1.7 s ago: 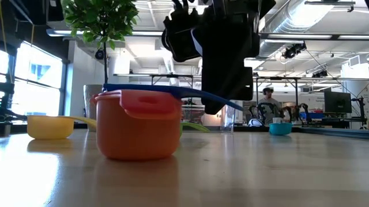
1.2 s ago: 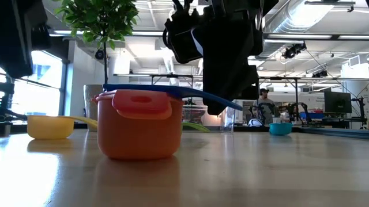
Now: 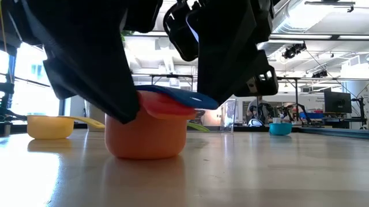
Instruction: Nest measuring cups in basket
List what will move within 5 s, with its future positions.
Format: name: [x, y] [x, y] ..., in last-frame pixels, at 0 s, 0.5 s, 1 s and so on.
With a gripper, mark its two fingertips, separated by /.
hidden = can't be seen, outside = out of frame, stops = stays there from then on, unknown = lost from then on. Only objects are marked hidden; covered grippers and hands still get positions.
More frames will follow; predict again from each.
robot's left gripper: [134, 125]/[137, 120] [139, 123]/[142, 119] [141, 116]/[143, 111] [95, 55]/[94, 49] [76, 28]/[75, 25] [71, 32]/[70, 30] [69, 33]/[65, 31] [74, 60]/[70, 58] [69, 91]/[64, 90] [68, 106]/[61, 105] [63, 121]/[56, 121]
robot's right gripper: [208, 96]/[214, 105] [206, 95]/[212, 105] [204, 95]/[210, 105] [203, 55]/[208, 65] [186, 34]/[190, 42] [179, 44]/[183, 49] [178, 49]/[183, 54] [185, 52]/[189, 56] [194, 45]/[197, 49] [197, 47]/[201, 51] [199, 48]/[202, 52]

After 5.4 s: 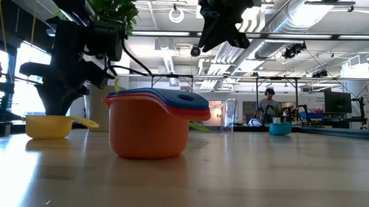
yellow measuring cup: [54, 126] [50, 124] [93, 63] [129, 21] [144, 30] [146, 56] [142, 56] [145, 66] [146, 76] [144, 86] [143, 96]
robot's left gripper: [59, 124]/[55, 124] [59, 121]/[59, 121] [106, 76]/[106, 76] [149, 20]/[148, 20] [160, 45]/[160, 45] [163, 76]/[163, 76] [158, 80]/[158, 80] [156, 80]/[154, 79] [159, 88]/[156, 87] [152, 97]/[150, 96] [149, 67]/[147, 65]
robot's right gripper: [200, 48]/[203, 52] [200, 49]/[203, 52] [206, 46]/[210, 49] [211, 47]/[214, 49] [216, 51]/[220, 53] [219, 53]/[223, 55] stops

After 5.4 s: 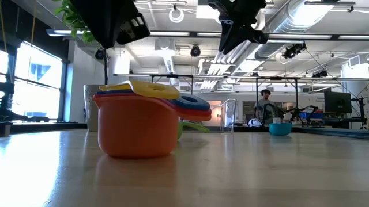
yellow measuring cup: [141, 103] [141, 103] [144, 104] [149, 105] [152, 106] stops
robot's left gripper: [110, 50]/[107, 46] [93, 19]/[92, 16] [112, 97]/[112, 96] [143, 105]/[143, 104] [162, 100]/[162, 99] [159, 68]/[159, 67] [140, 40]/[140, 39] [130, 28]/[129, 28] [119, 44]/[119, 44] [117, 50]/[117, 50] [119, 53]/[119, 53]
robot's right gripper: [220, 52]/[223, 55] [220, 51]/[223, 54] [220, 52]/[223, 54] [221, 52]/[224, 54] [232, 47]/[235, 49] [232, 44]/[235, 47] [218, 37]/[222, 42] [213, 39]/[217, 46] [176, 47]/[179, 53] [162, 86]/[164, 89] [165, 116]/[165, 117]

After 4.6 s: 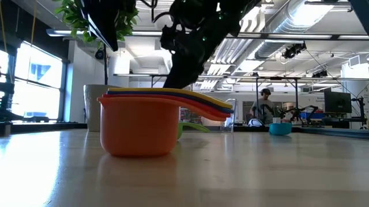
green measuring cup: [175, 130] [175, 130] [178, 130] [180, 129] [181, 106] [181, 76] [163, 52] [156, 61] [157, 72] [156, 90] [156, 102]
robot's right gripper: [162, 94]/[164, 96] [165, 117]/[165, 118] [168, 129]/[169, 129] [172, 130]/[172, 130] [180, 103]/[180, 103] [185, 91]/[185, 91] [172, 67]/[172, 67] [170, 80]/[170, 80] [167, 87]/[170, 89] [165, 87]/[173, 92] [192, 81]/[198, 85]

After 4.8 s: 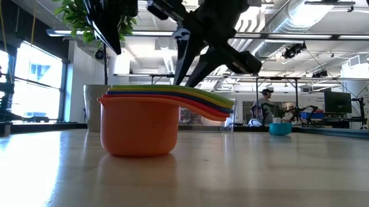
small teal measuring cup: [280, 129] [280, 129] [280, 129] [280, 129] [280, 129] [280, 129] [280, 129] [280, 129] [280, 129] [280, 129] [280, 120]
robot's left gripper: [120, 54]/[120, 54] [119, 54]/[119, 54] [117, 56]/[117, 55] [118, 59]/[118, 59] [119, 62]/[119, 61] stops
robot's right gripper: [177, 88]/[184, 92] [224, 82]/[227, 84] [245, 82]/[246, 82] [264, 86]/[265, 86] [269, 101]/[269, 102] [279, 105]/[277, 106] [281, 114]/[279, 115] [290, 117]/[286, 117] [292, 123]/[287, 123] [290, 129]/[285, 128] [286, 129]/[286, 129]

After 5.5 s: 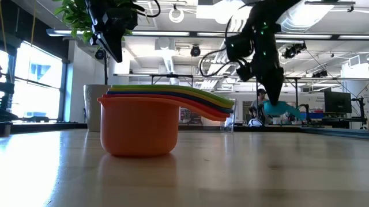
orange measuring cup: [148, 124] [148, 124] [148, 124] [148, 124] [148, 124] [148, 124] [148, 124] [151, 124] [158, 124] [171, 124] [174, 124]
red measuring cup: [151, 117] [151, 117] [151, 117] [151, 117] [151, 117] [151, 117] [151, 117] [155, 117] [161, 118] [174, 119] [176, 120]
dark blue measuring cup: [153, 111] [153, 111] [153, 111] [153, 111] [153, 111] [153, 111] [153, 111] [157, 112] [163, 113] [176, 115] [178, 117]
yellow measuring cup: [155, 106] [155, 106] [155, 106] [155, 106] [155, 106] [155, 106] [155, 106] [158, 107] [165, 109] [177, 111] [179, 113]
green measuring cup: [156, 102] [156, 102] [156, 102] [156, 102] [156, 102] [156, 102] [156, 102] [160, 103] [166, 104] [179, 108] [180, 110]
small teal measuring cup: [280, 109] [274, 74] [288, 56] [284, 63] [275, 67] [266, 70] [260, 72] stops
robot's left gripper: [121, 62]/[121, 62] [121, 61]/[121, 61] [113, 50]/[113, 50] [104, 28]/[103, 28] [93, 35]/[92, 35] [87, 59]/[86, 58] [91, 88]/[90, 88] [117, 103]/[116, 102] [150, 102]/[149, 102] [187, 101]/[186, 101] [197, 105]/[197, 105]
robot's right gripper: [275, 106]/[275, 106] [260, 67]/[260, 67] [263, 48]/[263, 48] [252, 58]/[252, 58] [251, 60]/[251, 60] [246, 63]/[246, 63] [241, 64]/[241, 64] [238, 65]/[238, 65] stops

